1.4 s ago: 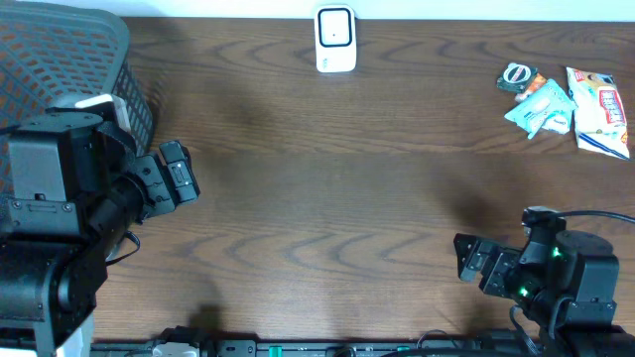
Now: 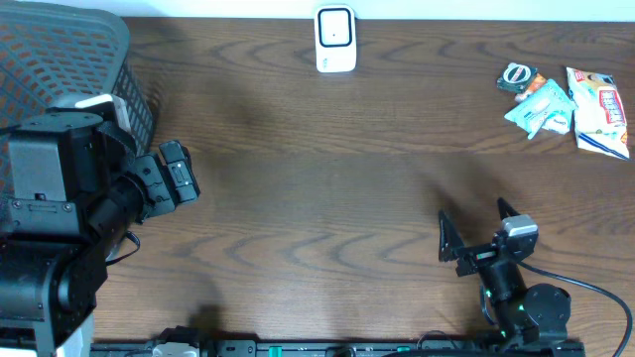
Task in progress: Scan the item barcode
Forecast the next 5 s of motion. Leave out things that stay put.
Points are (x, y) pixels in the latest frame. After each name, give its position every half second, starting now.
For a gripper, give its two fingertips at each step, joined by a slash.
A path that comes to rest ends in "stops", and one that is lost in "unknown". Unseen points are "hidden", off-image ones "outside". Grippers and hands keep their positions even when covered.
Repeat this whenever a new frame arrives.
robot's left gripper: (114, 172)/(183, 156) (114, 172)/(183, 156) (114, 172)/(183, 156) (114, 172)/(183, 156) (114, 172)/(183, 156) (114, 172)/(183, 156) (114, 172)/(183, 156) (114, 172)/(183, 156) (112, 193)/(181, 177) (155, 180)/(217, 179) (173, 190)/(231, 200)
robot's right gripper: (444, 210)/(496, 200) (446, 206)/(498, 199) (459, 202)/(511, 201) stops

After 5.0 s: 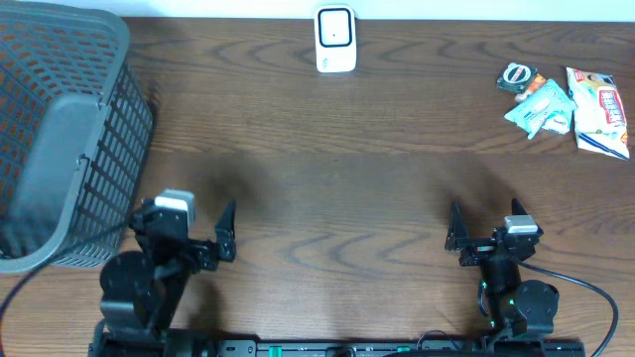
robot's left gripper: (173, 190)/(231, 200) (178, 202)/(234, 212) (178, 189)/(234, 200) (177, 187)/(232, 197) (184, 196)/(236, 204) (175, 201)/(227, 204) stops

